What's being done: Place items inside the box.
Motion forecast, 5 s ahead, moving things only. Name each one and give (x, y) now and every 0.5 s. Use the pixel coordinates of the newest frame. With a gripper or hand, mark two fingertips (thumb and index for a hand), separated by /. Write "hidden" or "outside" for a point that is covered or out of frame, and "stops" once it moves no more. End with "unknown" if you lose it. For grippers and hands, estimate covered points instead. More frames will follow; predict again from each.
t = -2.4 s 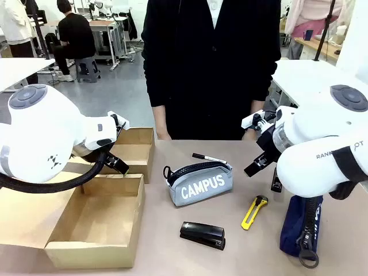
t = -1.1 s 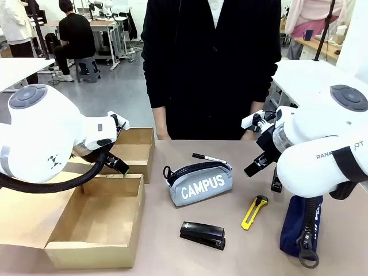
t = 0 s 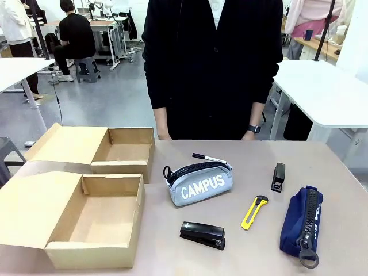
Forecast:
navy blue pencil case: (302, 224) (302, 224) (302, 224) (302, 224) (301, 225) (292, 199) (217, 130) (147, 123) (115, 134) (120, 154) (124, 151)
hand on the left: (171, 143)/(166, 151) (171, 143)/(165, 151) (171, 143)/(166, 151) (170, 143)/(165, 151) (168, 143)/(164, 151) (175, 136)/(172, 142) (183, 107)/(188, 115) (137, 108)/(128, 114) (112, 115)/(98, 118) (129, 144)/(117, 141) (129, 144)/(115, 143)
hand on the right: (241, 143)/(246, 151) (241, 143)/(246, 151) (241, 142)/(246, 151) (260, 165)/(269, 175) (290, 203)/(306, 215) (293, 178)/(304, 190) (221, 117)/(215, 115) (216, 117)/(213, 121) (236, 138)/(239, 146) (232, 142)/(236, 151) (235, 142)/(239, 151)
robot's right gripper: outside outside outside outside outside outside outside outside (323, 180)/(297, 163) (324, 187)/(293, 173) (304, 185)/(276, 175)

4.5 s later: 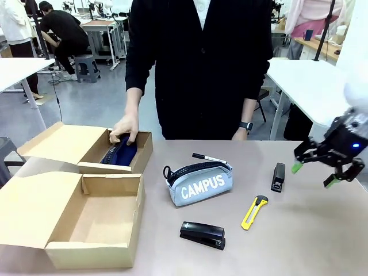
navy blue pencil case: (120, 154) (124, 151) stops
black stapler: (278, 177) (278, 177) (278, 177) (278, 177) (278, 177) (278, 177) (282, 177) (302, 178) (322, 182) (343, 185) (351, 177)
yellow utility knife: (254, 212) (254, 212) (254, 212) (254, 212) (254, 212) (254, 212) (254, 212) (254, 209) (256, 191) (257, 173) (210, 129)
hand on the left: (129, 144)/(117, 141) (129, 144)/(115, 143) (177, 117)/(171, 122) (158, 141)/(151, 150) (156, 142)/(150, 150) (157, 142)/(151, 150) (163, 142)/(157, 150) (170, 141)/(164, 149) (172, 140)/(167, 146) (175, 138)/(171, 143) (193, 119)/(197, 134)
hand on the right: (232, 142)/(236, 151) (235, 142)/(239, 151) (229, 141)/(234, 151) (229, 140)/(233, 150) (231, 140)/(236, 150) (232, 141)/(237, 150) (231, 139)/(234, 147) (231, 131)/(232, 137) (243, 144)/(245, 155) (255, 156)/(259, 172) (217, 121)/(211, 133)
robot's right gripper: (324, 187)/(293, 173) (304, 185)/(276, 175) (295, 183)/(270, 172) (291, 186)/(266, 176) (280, 185)/(275, 183) (277, 181)/(276, 181) (284, 183)/(274, 179) (318, 185)/(306, 181) (343, 204)/(334, 205) (345, 196)/(338, 197) (359, 184)/(352, 180)

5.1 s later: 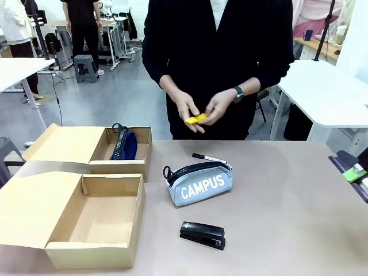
black stapler: (352, 175) (272, 176) (238, 181) (216, 187) (164, 197) (113, 207) (91, 214) (89, 219) (88, 224) (87, 228) (87, 229)
yellow utility knife: (198, 118) (164, 113) (136, 130) (110, 154) hidden hidden hidden hidden hidden hidden hidden
hand on the left: (198, 114)/(203, 132) (164, 111)/(169, 122) (137, 125)/(136, 133) (112, 141)/(102, 150) outside outside outside outside outside (182, 126)/(176, 134) (195, 139)/(189, 147)
hand on the right: (207, 112)/(199, 122) (212, 120)/(208, 129) (227, 130)/(227, 139) (244, 141)/(248, 150) (238, 141)/(242, 150) (232, 141)/(236, 150) outside outside outside outside outside
robot's right gripper: (355, 184)/(348, 180) (272, 180)/(264, 173) (220, 193)/(210, 187) (212, 193)/(201, 187) (117, 189)/(104, 180) (100, 213)/(86, 209) (99, 216)/(84, 212) (95, 213)/(82, 209) (98, 215)/(76, 210) (103, 215)/(74, 207) (107, 213)/(73, 204)

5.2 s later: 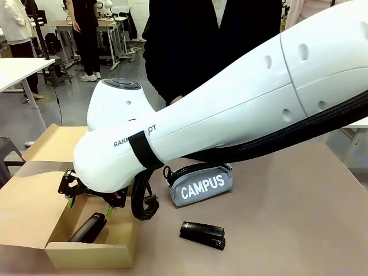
hand on the left: (204, 148)/(198, 155) (212, 150)/(206, 156) outside (144, 143)/(138, 146) (162, 140)/(158, 144) (180, 136)/(177, 142) (166, 140)/(162, 147) (151, 143)/(145, 151) (152, 143)/(147, 151) (157, 142)/(151, 150) (164, 142)/(158, 150)
hand on the right: outside outside (253, 142)/(258, 151) outside outside (235, 141)/(239, 151) (229, 141)/(234, 151) outside outside outside (235, 141)/(239, 151)
robot's right gripper: (107, 213)/(73, 203) (101, 221)/(58, 211) (118, 235)/(73, 225) (164, 255)/(125, 247) (165, 255)/(126, 247) (165, 255)/(126, 247) (178, 257)/(144, 247) (200, 198)/(176, 172) (307, 130)/(312, 88) outside outside

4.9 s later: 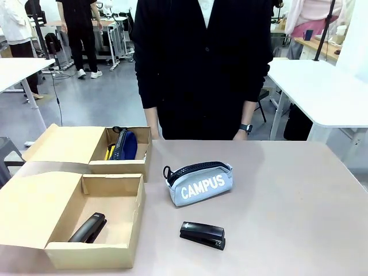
black stapler: (203, 235) (203, 235) (203, 235) (202, 228) (197, 190) (185, 158) (142, 145) (139, 148) (140, 152) stops
hand on the left: (161, 142)/(155, 150) (176, 136)/(172, 145) (198, 113)/(200, 122) (208, 189)/(203, 207) (206, 170)/(197, 185) (196, 152)/(183, 163) (150, 141)/(135, 141) (144, 147)/(132, 150) (175, 125)/(173, 131) (168, 136)/(163, 143) (155, 142)/(149, 151)
hand on the right: (233, 141)/(237, 151) (240, 141)/(244, 151) (240, 141)/(244, 151) (239, 140)/(244, 150) (241, 141)/(246, 150) (242, 141)/(246, 150) (241, 142)/(245, 151) (240, 143)/(244, 151) outside outside outside
robot's right gripper: outside outside outside outside (331, 180)/(331, 169) outside (338, 171)/(343, 170) (250, 176)/(246, 192) (250, 183)/(250, 202) (218, 157)/(224, 179) (205, 159)/(211, 180)

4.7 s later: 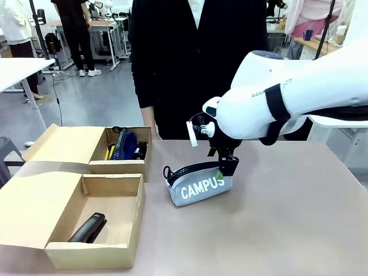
light blue CAMPUS pencil case: (200, 183) (200, 183) (200, 184) (200, 185) (200, 186) (212, 193) (224, 200) (215, 189) (206, 179) (228, 164) (238, 162)
cardboard box with hinged lid: (97, 151) (97, 151) (97, 151) (97, 151) (97, 151) (97, 151) (97, 151) (109, 150) (121, 148) (121, 151) (121, 153)
hand on the left: (161, 141)/(154, 150) (152, 143)/(145, 151) (154, 143)/(148, 151) (156, 142)/(150, 150) (162, 140)/(156, 148) (129, 126)/(123, 136) (95, 113)/(91, 124) (121, 113)/(111, 121) (147, 114)/(132, 118) (151, 123)/(140, 126) (154, 127)/(145, 131)
hand on the right: outside outside outside outside outside outside (74, 140)/(67, 160) (105, 133)/(103, 152) (136, 126)/(140, 144) (139, 139)/(144, 155) (142, 145)/(150, 161)
robot's right gripper: (212, 157)/(218, 178) (202, 163)/(208, 183) (201, 177)/(204, 186) (203, 183)/(204, 185) (203, 184)/(204, 185) (214, 192)/(214, 194) (226, 201)/(226, 202) (223, 199)/(223, 201) (211, 180)/(209, 180) (234, 154)/(231, 153) (237, 164)/(235, 163)

